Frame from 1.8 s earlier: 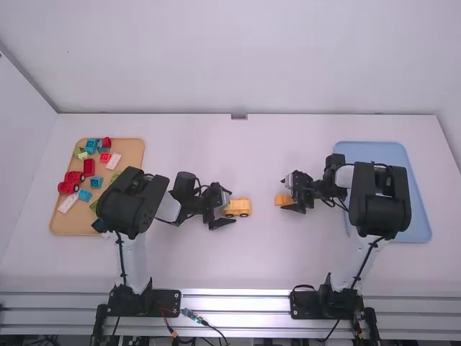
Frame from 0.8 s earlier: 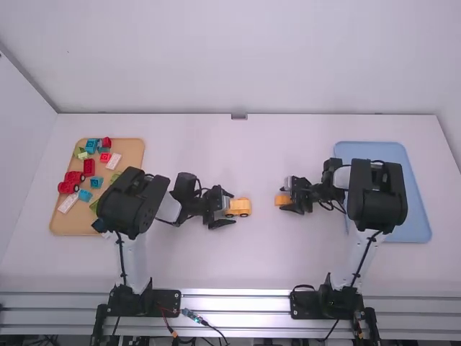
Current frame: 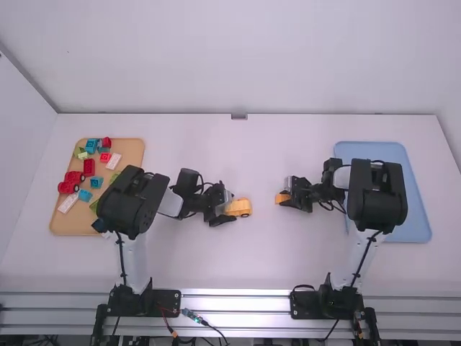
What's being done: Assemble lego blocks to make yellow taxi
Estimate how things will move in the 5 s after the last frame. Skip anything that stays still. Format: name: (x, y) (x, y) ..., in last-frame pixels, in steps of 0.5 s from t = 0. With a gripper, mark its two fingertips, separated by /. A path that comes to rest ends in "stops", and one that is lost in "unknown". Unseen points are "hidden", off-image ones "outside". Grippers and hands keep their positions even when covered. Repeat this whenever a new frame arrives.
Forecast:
yellow curved lego roof brick: (285, 199) (285, 199) (284, 199) (283, 197) (279, 193) (266, 188) (259, 188) (255, 192) (250, 196) (245, 198) (242, 199)
robot's right gripper: (280, 203)/(280, 195) (280, 202)/(280, 195) (280, 202)/(280, 194) (279, 203)/(279, 195) (276, 199)/(275, 191) (264, 192)/(263, 184) (254, 191)/(253, 184) (250, 197)/(250, 190) (250, 200)/(249, 192) (241, 202)/(240, 194) (237, 203)/(236, 195)

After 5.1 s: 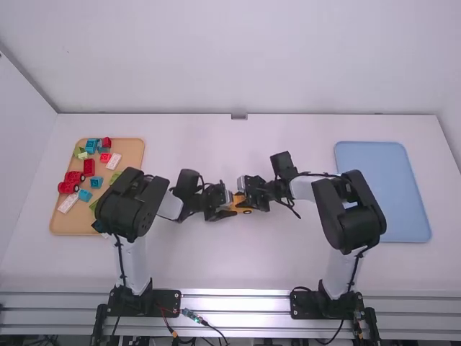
robot's right gripper: (236, 204)/(236, 196) (236, 202)/(236, 194) (235, 202)/(235, 194) (236, 203)/(235, 195) (235, 203)/(234, 196) (237, 204)/(236, 197) (241, 204)/(240, 197) (240, 206)/(240, 198) (240, 205)/(240, 197) (241, 205)/(241, 198) (253, 217)/(250, 192)

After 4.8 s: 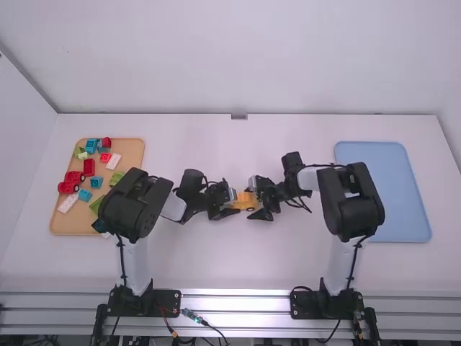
yellow lego car base with wheels: (243, 203) (242, 203) (241, 203) (240, 204) (240, 204) (240, 204) (240, 204) (240, 203) (240, 203) (259, 177) (338, 170)
yellow curved lego roof brick: (246, 197) (244, 197) (243, 198) (242, 198) (241, 198) (241, 198) (241, 198) (241, 198) (240, 197) (259, 171) (340, 166)
robot's left gripper: (235, 195)/(238, 210) (234, 194)/(237, 209) (232, 190)/(237, 216) (217, 194)/(226, 219) (196, 174)/(210, 198) (182, 170)/(197, 192) stops
robot's right gripper: (248, 217)/(246, 192) (265, 206)/(262, 180) (269, 184)/(275, 161) (267, 177)/(276, 153) (259, 197)/(268, 171) (245, 205)/(246, 178) (233, 212)/(233, 185) (233, 213)/(233, 190) (233, 208)/(233, 194) (249, 186)/(254, 172) (337, 158)/(354, 151)

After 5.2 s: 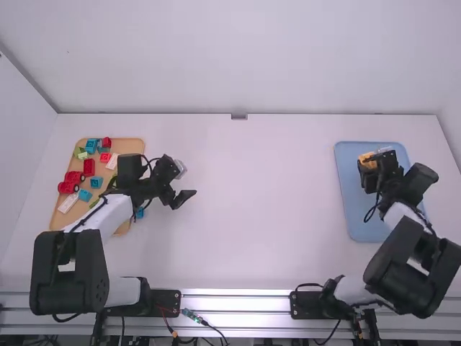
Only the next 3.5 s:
yellow lego car base with wheels: (370, 167) (362, 190) (364, 190) (364, 190) hidden (364, 190) stops
yellow curved lego roof brick: (372, 164) (367, 187) (369, 187) (369, 187) hidden (369, 187) stops
robot's left gripper: (181, 169)/(196, 191) (181, 169)/(196, 191) (180, 169)/(196, 190) (177, 161)/(196, 180) (153, 148)/(180, 152) (160, 156)/(184, 161) (149, 182)/(166, 183) (155, 210)/(160, 210)
robot's right gripper: (360, 163)/(378, 159) (353, 183)/(369, 182) (348, 181)/(373, 180) (344, 161)/(375, 157) (315, 144)/(348, 137) (310, 162)/(337, 158) (317, 190)/(334, 190) (319, 212)/(325, 212)

